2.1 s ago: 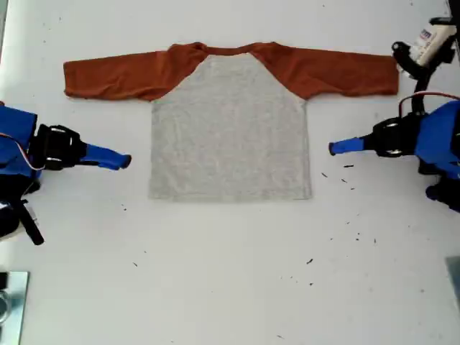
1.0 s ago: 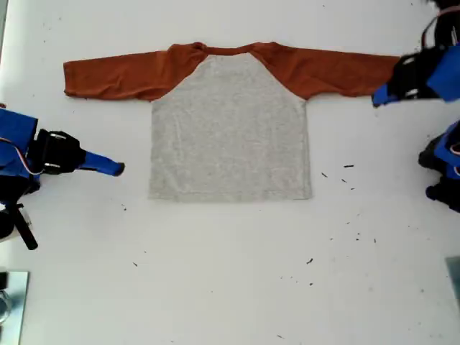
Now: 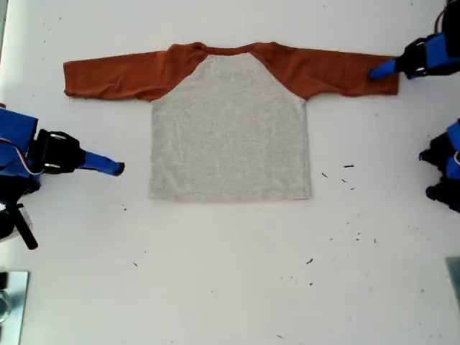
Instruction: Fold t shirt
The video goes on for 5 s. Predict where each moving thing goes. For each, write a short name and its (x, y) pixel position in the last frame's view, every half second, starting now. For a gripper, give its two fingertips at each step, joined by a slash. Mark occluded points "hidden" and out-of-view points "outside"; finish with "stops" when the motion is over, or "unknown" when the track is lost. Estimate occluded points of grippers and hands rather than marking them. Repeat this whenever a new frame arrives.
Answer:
gray and rust long-sleeve t-shirt: (231, 115) (238, 114) (221, 118) (216, 120) (216, 120) (216, 120) (216, 120) (216, 121) (216, 122) (217, 122) (226, 125)
left gripper: (123, 168)/(114, 173) (124, 167)/(114, 172) (124, 167)/(114, 172) (124, 166)/(115, 171) (115, 151)/(107, 157) (94, 114)/(87, 120) (78, 68)/(66, 73) (85, 71)/(76, 76) (92, 75)/(86, 79) (105, 77)/(102, 80) (187, 70)/(173, 75)
right gripper: (369, 75)/(408, 75) (379, 64)/(383, 67) (270, 76)/(274, 80) (251, 124)/(268, 111) (333, 120)/(337, 124) (350, 139)/(353, 143) (349, 137)/(351, 142) (348, 139)/(351, 143) stops

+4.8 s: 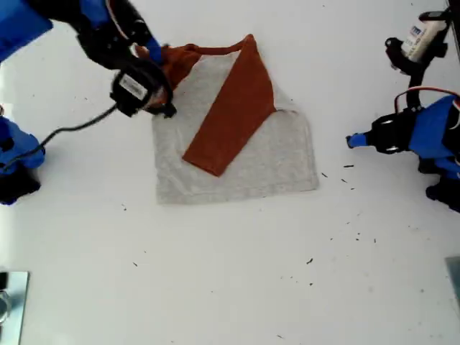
gray and rust long-sleeve t-shirt: (224, 124) (229, 127) (229, 127) (229, 127) (229, 127) (229, 127) (229, 127) (229, 129) (228, 131) (226, 133) (219, 98)
left gripper: (165, 61)/(159, 65) (220, 84)/(194, 90) (130, 109)/(120, 114) (132, 123)/(120, 129) (134, 137)/(119, 144) (157, 172)/(127, 180) (177, 188)/(143, 196) (178, 178)/(154, 185) (173, 163)/(158, 168) (168, 148)/(161, 151) (137, 55)/(112, 86)
right gripper: (347, 141)/(351, 145) (346, 140)/(350, 145) (347, 141)/(351, 145) (346, 142)/(350, 147) (345, 144)/(348, 148) (312, 157)/(330, 152) (289, 174)/(317, 164) (286, 164)/(309, 158) (285, 141)/(299, 140) (284, 119)/(289, 123) (318, 17)/(349, 34)

